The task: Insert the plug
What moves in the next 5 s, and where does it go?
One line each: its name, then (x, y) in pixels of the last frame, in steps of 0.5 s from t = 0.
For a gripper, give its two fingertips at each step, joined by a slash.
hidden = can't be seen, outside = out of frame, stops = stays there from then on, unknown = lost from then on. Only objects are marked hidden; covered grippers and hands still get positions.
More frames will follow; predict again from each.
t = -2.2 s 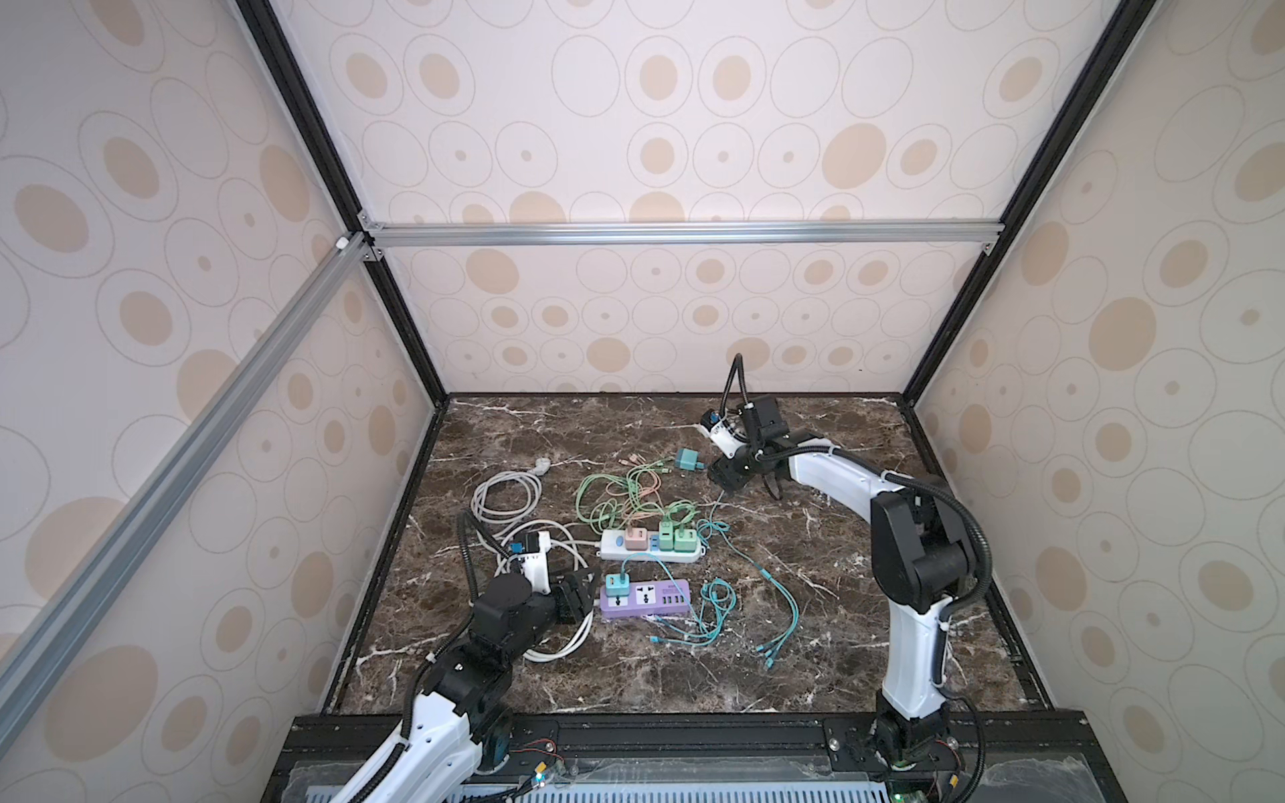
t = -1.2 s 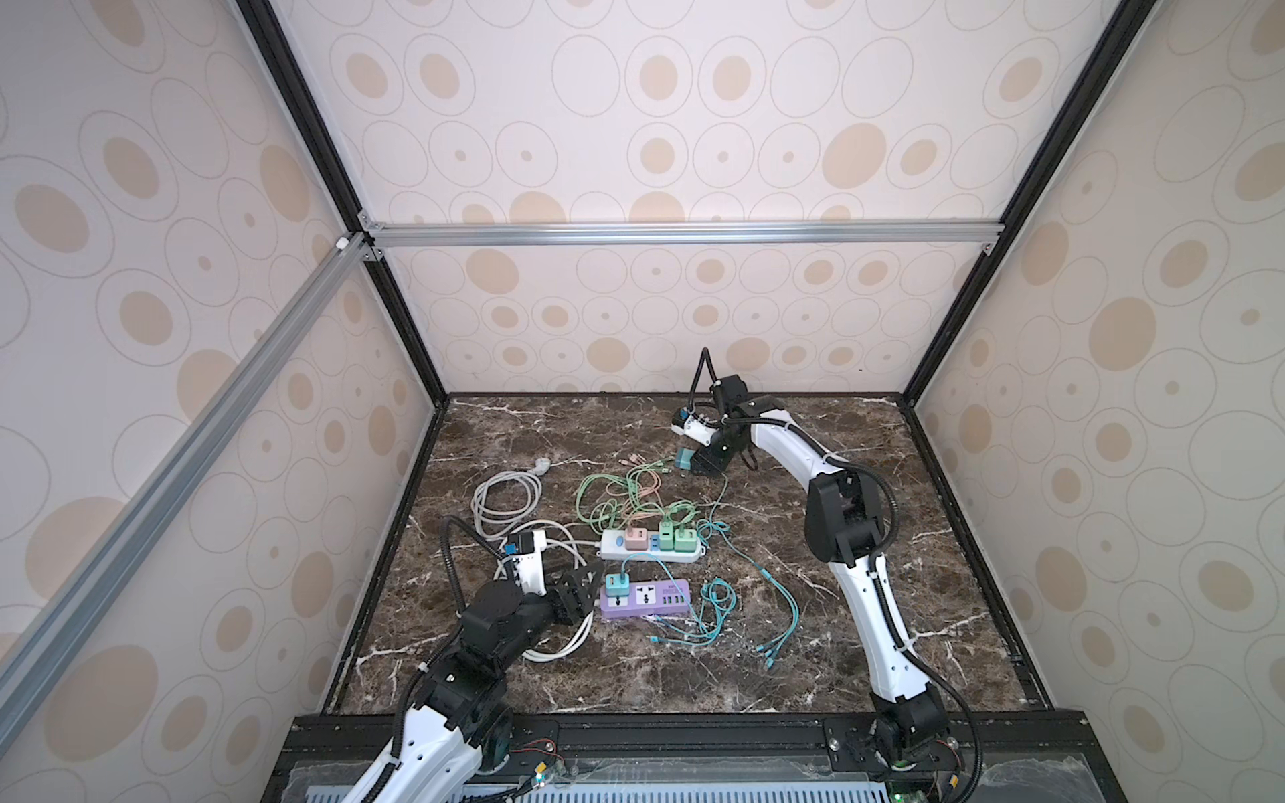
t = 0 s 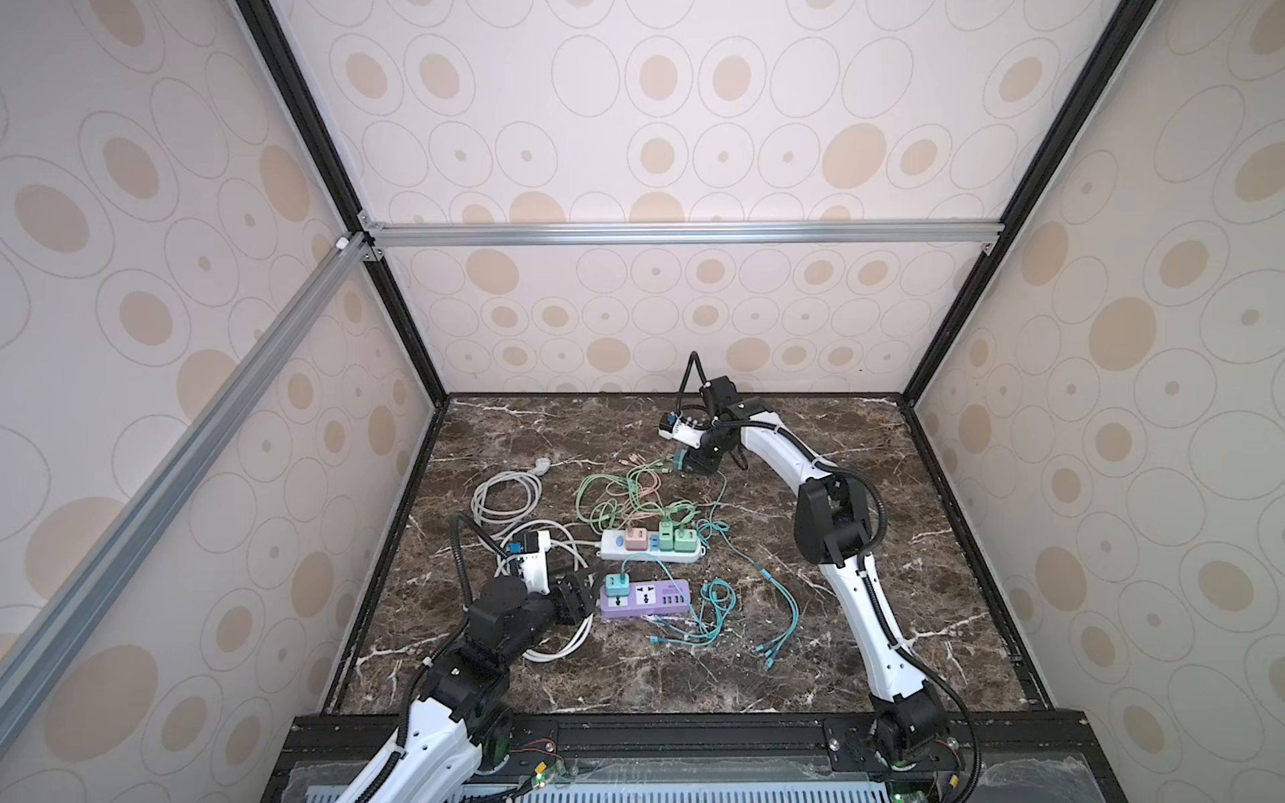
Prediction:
teal charger plug: (685, 460) (701, 448) (717, 436) (712, 472) (689, 517) (679, 532) (676, 536) (675, 538) (673, 528) (671, 511) (673, 502)
robot's left gripper: (574, 569)/(603, 568) (573, 567)/(602, 566) (585, 567)/(614, 568) (612, 549)/(640, 555) (643, 526)/(661, 537) (652, 531)/(664, 539) (659, 535)/(667, 541) (664, 539)/(669, 542) (662, 533)/(668, 536) (658, 515)/(664, 519) (664, 503)/(668, 509)
robot's right gripper: (682, 465)/(689, 448) (683, 468)/(689, 455) (709, 452)/(719, 438) (719, 479)/(731, 462) (686, 539)/(693, 515) (673, 552)/(679, 527) (673, 550)/(678, 525) (674, 548)/(679, 523) (686, 555)/(702, 517) (697, 577)/(712, 541) (682, 562)/(691, 528)

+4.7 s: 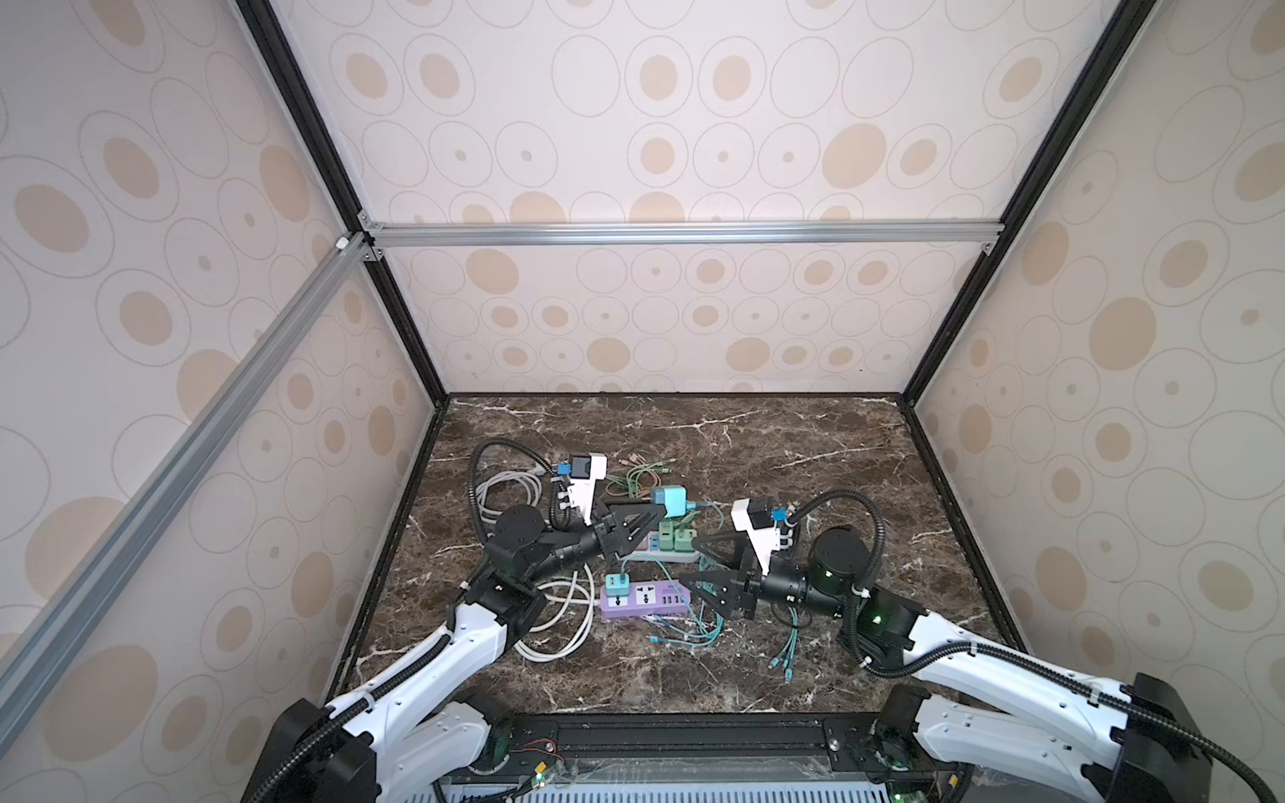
teal charger plug: (671, 502) (674, 502) (677, 502) (677, 505) (678, 507) (686, 525) (704, 545) (714, 544) (704, 540) (690, 535) (689, 530)
robot's left gripper: (660, 505)/(665, 510) (664, 501)/(668, 508) (666, 506)/(669, 516) (668, 511)/(670, 521) (669, 512)/(670, 522) (669, 514)/(671, 525) (655, 517)/(661, 536) (624, 525)/(641, 538) (606, 553)/(630, 559) (644, 549)/(659, 573) (672, 537)/(681, 565)
robot's right gripper: (685, 580)/(696, 546) (687, 545)/(695, 513) (684, 533)/(685, 510) (684, 528)/(683, 508) (685, 528)/(684, 509) (687, 533)/(687, 515) (691, 523)/(695, 506) (691, 519)/(700, 502) (671, 527)/(679, 511) (664, 513)/(671, 499) (662, 508)/(666, 495)

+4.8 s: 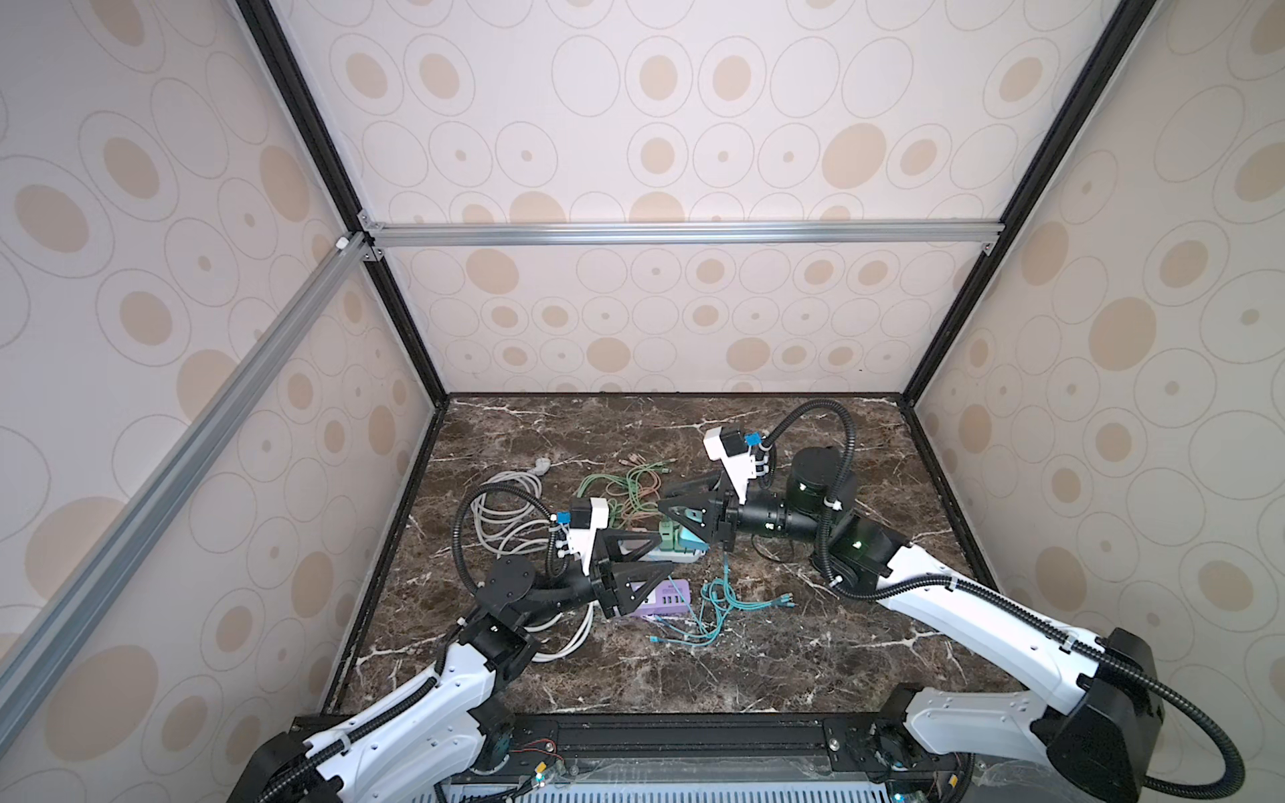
robot's left gripper: (662, 540)/(672, 566) (682, 533)/(689, 555) (688, 531)/(691, 542) (681, 528)/(685, 540) (678, 524)/(683, 536) (677, 526)/(682, 538) (679, 528)/(683, 540) (679, 527)/(682, 539) (666, 521)/(679, 543) (606, 526)/(634, 533) (575, 571)/(596, 567)
robot's right gripper: (663, 509)/(667, 495) (662, 508)/(666, 494) (664, 510)/(667, 496) (673, 524)/(677, 500) (680, 547)/(684, 519) (690, 550)/(692, 524) (698, 535)/(698, 522) (697, 535)/(696, 522) (698, 527)/(700, 516) (688, 529)/(693, 517) (678, 538)/(683, 527)

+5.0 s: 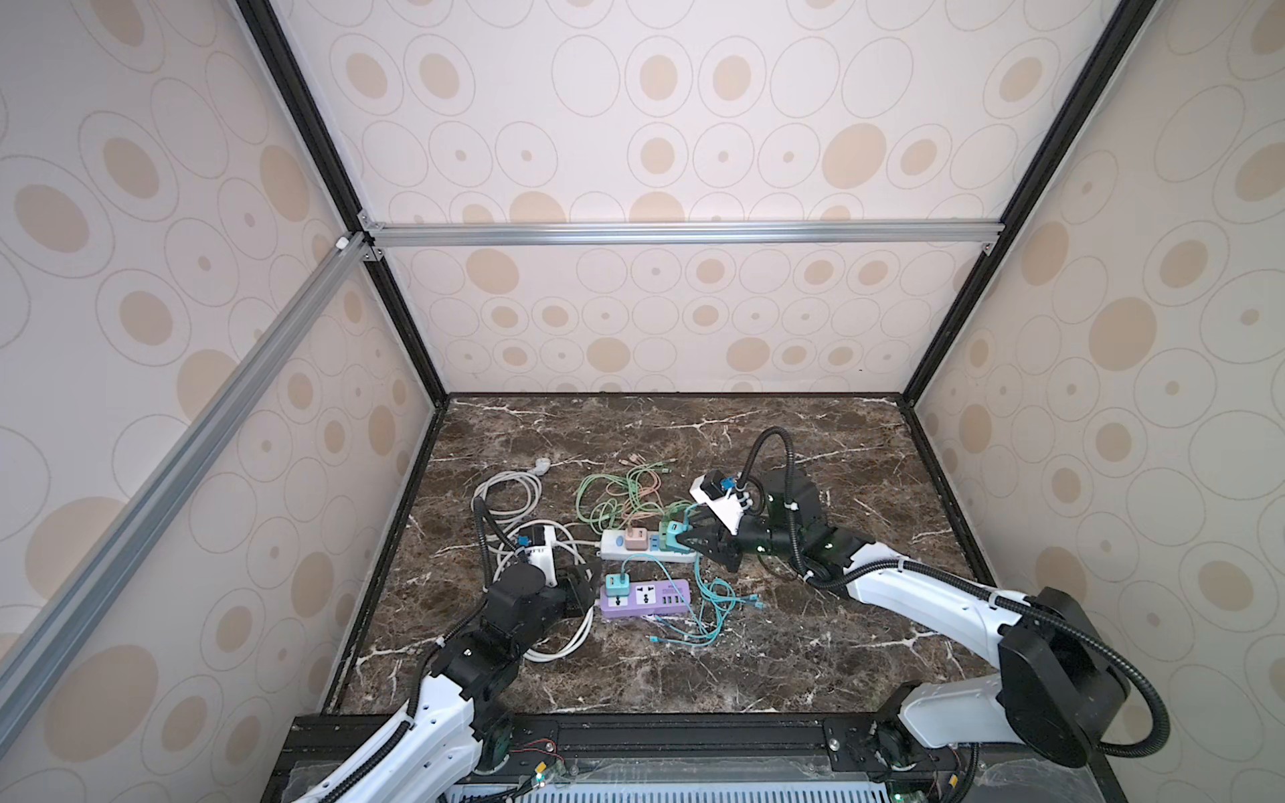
teal charger plug: (679, 536) (665, 552) (651, 567) stops
robot's left gripper: (576, 568)/(598, 564) (579, 589)/(592, 585) (587, 599)/(598, 596) (594, 602)/(604, 599) (597, 604)/(605, 601) (600, 596)/(607, 594) (600, 595)/(606, 593) stops
robot's right gripper: (679, 536)/(684, 526) (663, 559)/(667, 549) (647, 571)/(650, 560) (641, 570)/(644, 560) (640, 576)/(643, 565) stops

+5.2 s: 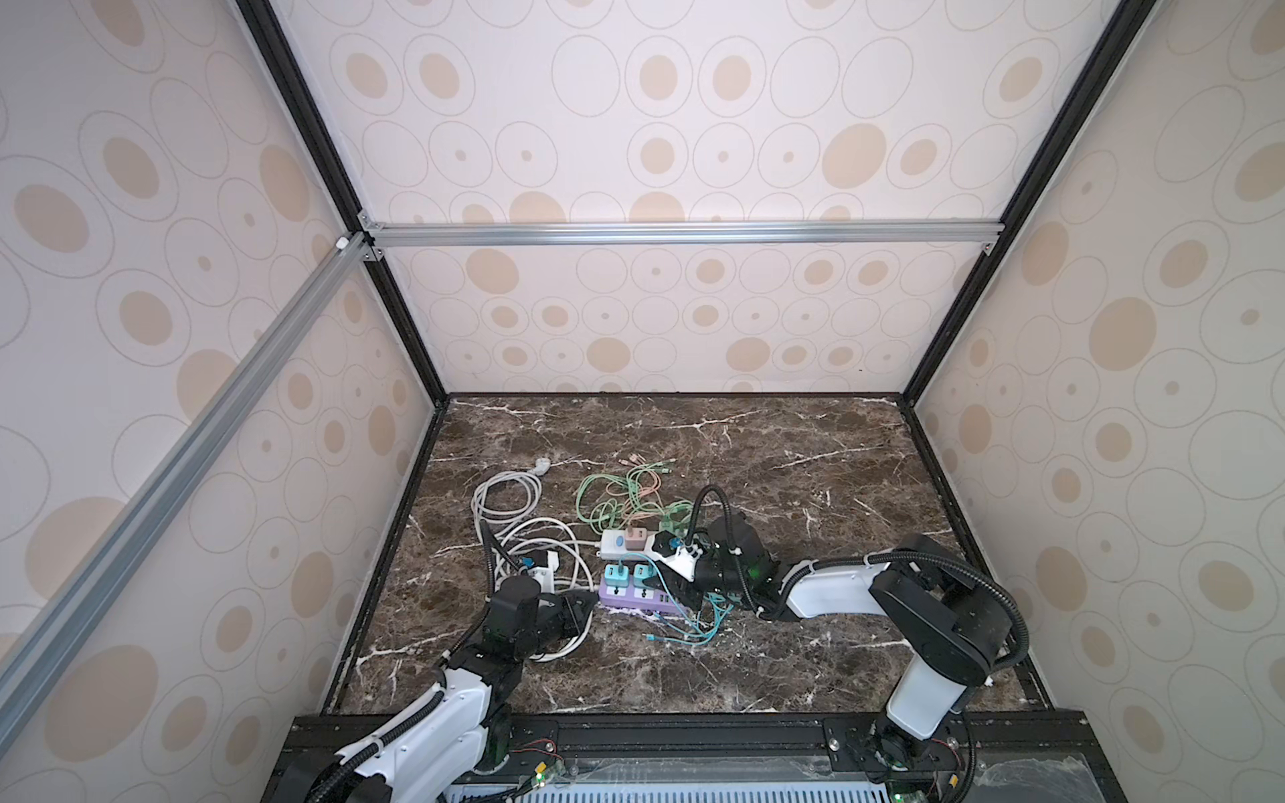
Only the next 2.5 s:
robot's left gripper: (589, 599)/(595, 597) (583, 593)/(596, 589) (563, 569)/(594, 562) (511, 535)/(557, 524) (465, 526)/(518, 512) (464, 520)/(516, 508)
robot's right gripper: (648, 581)/(651, 569) (663, 590)/(669, 572) (679, 583)/(689, 558) (702, 572)/(724, 533) (811, 508)/(866, 499) (826, 515)/(878, 516)

